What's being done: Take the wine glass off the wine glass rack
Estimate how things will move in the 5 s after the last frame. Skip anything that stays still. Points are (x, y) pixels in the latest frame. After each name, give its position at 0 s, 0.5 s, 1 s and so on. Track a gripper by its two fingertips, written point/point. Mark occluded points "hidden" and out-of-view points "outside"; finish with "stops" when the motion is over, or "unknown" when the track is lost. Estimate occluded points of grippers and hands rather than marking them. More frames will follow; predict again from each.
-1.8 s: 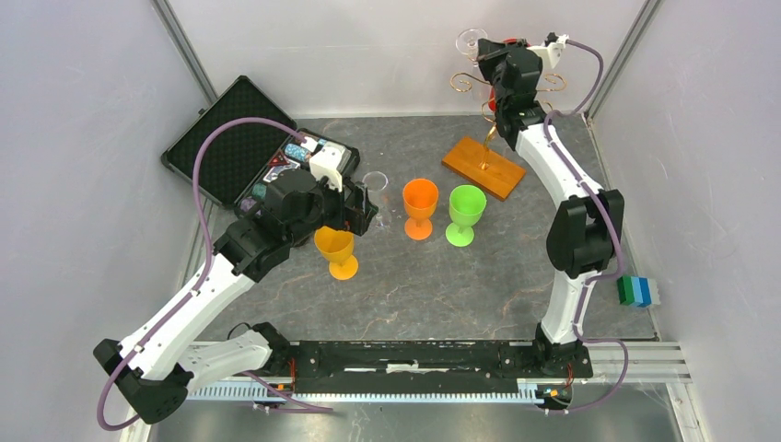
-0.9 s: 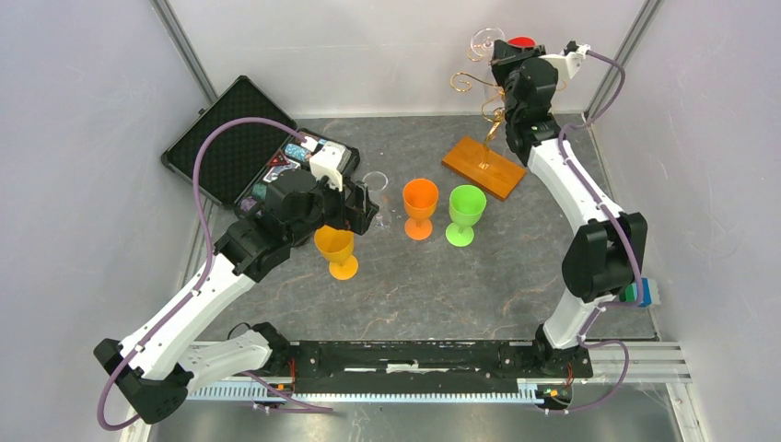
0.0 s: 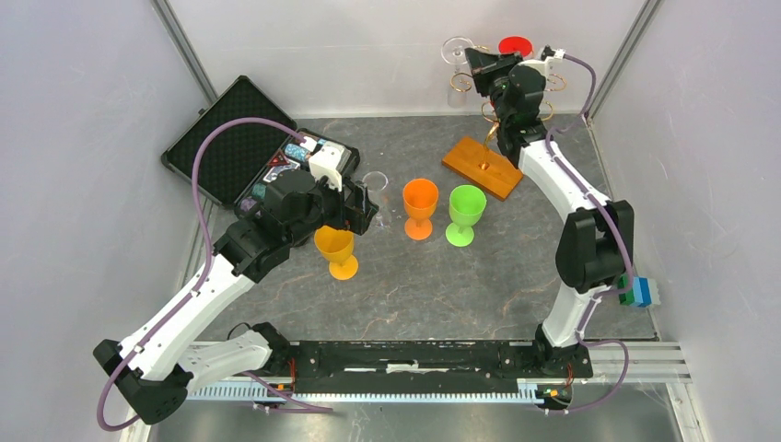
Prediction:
clear wine glass: (458, 74) (424, 65) (412, 99) (403, 130) (401, 154) (400, 160) (396, 162) (386, 145) (380, 140) stops
robot's left gripper: (342, 193)/(376, 206) (340, 191)/(374, 204) (357, 154)/(383, 172) (395, 134)/(412, 158) (417, 136)/(423, 150) (421, 144)/(421, 145) (418, 150)/(418, 150) (396, 117)/(396, 117) (363, 100)/(363, 100) (359, 105)/(359, 105) (353, 104)/(353, 104)
robot's right gripper: (469, 50)/(469, 50) (440, 41)/(440, 41) (427, 71)/(427, 71) (433, 112)/(433, 112) (427, 126)/(427, 126) (425, 128)/(425, 128) (431, 121)/(425, 129) (466, 155)/(466, 152) (441, 184)/(431, 174) (436, 187)/(424, 174) (417, 181)/(416, 174)

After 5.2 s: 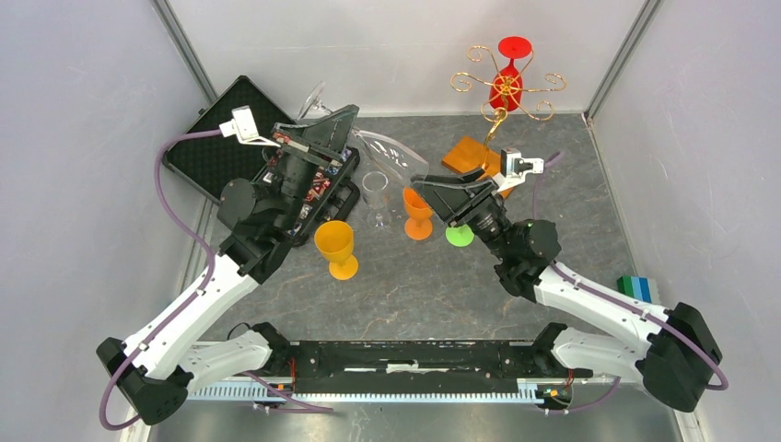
clear wine glass: (373, 142) (372, 144) (371, 147) (377, 146) (396, 141) (412, 180) (416, 227) (403, 244) (394, 250) (388, 257) (388, 266)
robot's left gripper: (354, 105)/(354, 105) (352, 109)/(352, 109) (346, 116)/(351, 118) (345, 144)/(364, 148) (329, 166)/(358, 173) (280, 165)/(316, 175) (289, 171)/(326, 178) (271, 172)/(312, 175) (250, 180)/(293, 180) stops
robot's right gripper: (413, 182)/(412, 176) (414, 175)/(413, 172) (409, 174)/(409, 174) (412, 166)/(412, 166) (421, 157)/(421, 157) (441, 196)/(441, 196) (442, 231)/(442, 231) (420, 260)/(420, 260) (403, 264)/(403, 264) (395, 262)/(395, 260) (389, 263)/(390, 251)

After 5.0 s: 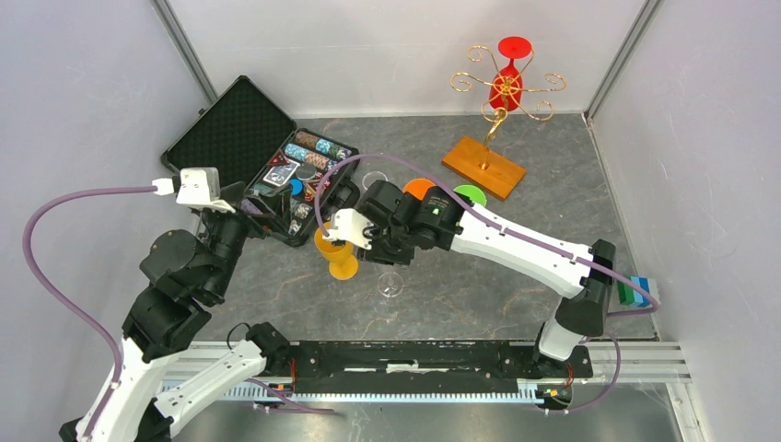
red wine glass: (509, 76) (509, 76) (509, 76) (509, 76) (509, 76) (509, 76) (509, 76) (514, 75) (520, 68) (518, 60) (528, 64)
robot's left gripper: (247, 182)/(290, 183) (249, 182)/(291, 183) (272, 181)/(312, 187) (289, 181)/(327, 189) (301, 182)/(338, 189) stops
robot's right gripper: (388, 263)/(390, 250) (383, 238)/(391, 205) (463, 91)/(495, 78) (527, 48)/(542, 56) (535, 49)/(543, 60) (536, 51)/(541, 58) (531, 48)/(535, 53) (523, 44)/(526, 49) (527, 45)/(527, 45) (530, 41)/(530, 41) (541, 44)/(541, 44)

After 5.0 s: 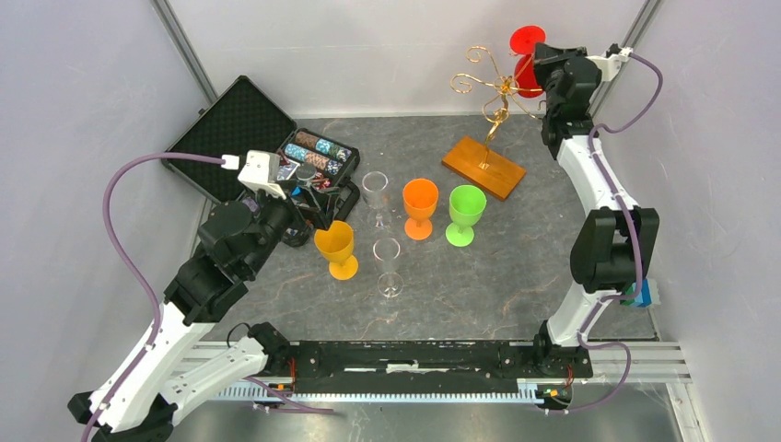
red wine glass: (528, 63) (522, 65) (506, 58) (494, 40) (485, 5) (488, 24) (484, 107) (471, 133) (455, 152) (434, 162) (416, 166)
robot's left gripper: (300, 181)/(338, 187) (300, 181)/(338, 187) (300, 181)/(338, 188) (300, 182)/(338, 188) (301, 182)/(339, 188) (350, 184)/(381, 189) (388, 156)/(400, 154) (412, 154)/(410, 148) (420, 147)/(416, 140) (407, 147)/(402, 145) (401, 158)/(401, 158)
robot's right gripper: (541, 44)/(541, 44) (534, 46)/(534, 46) (517, 41)/(517, 41) (510, 25)/(510, 25) outside (525, 29)/(525, 29) (528, 121)/(528, 121) (514, 147)/(514, 147) (495, 159)/(495, 159) (494, 156)/(494, 156) (483, 164)/(483, 164)

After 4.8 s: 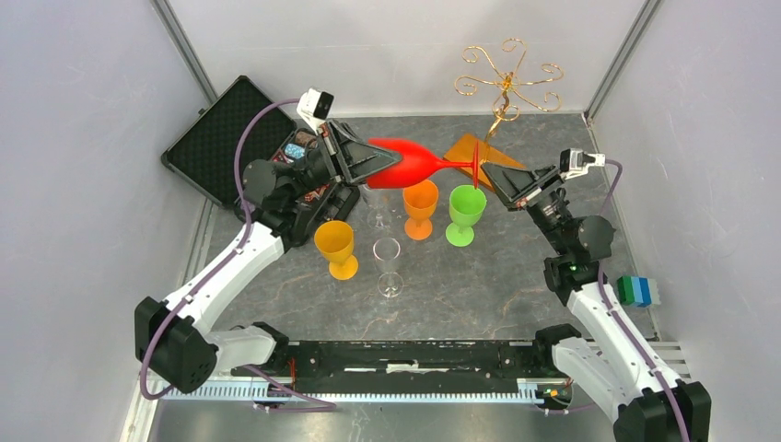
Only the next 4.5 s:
red wine glass: (417, 164) (414, 171) (432, 210) (435, 231) (438, 252) (440, 267) stops
robot's left gripper: (403, 155)/(401, 155) (404, 165)/(404, 165) (429, 208)/(429, 208) (450, 260)/(450, 260) (452, 274)/(452, 274) (451, 274)/(456, 279) (442, 253)/(468, 280) (403, 211)/(440, 239) (310, 202)/(352, 222) (231, 205)/(276, 212)
robot's right gripper: (484, 163)/(484, 163) (483, 162)/(483, 164) (502, 162)/(512, 164) (535, 166)/(550, 171) (561, 170)/(577, 177) (565, 171)/(582, 179) (570, 171)/(589, 181) (570, 169)/(603, 187) (593, 180)/(631, 202) (634, 198)/(672, 229)

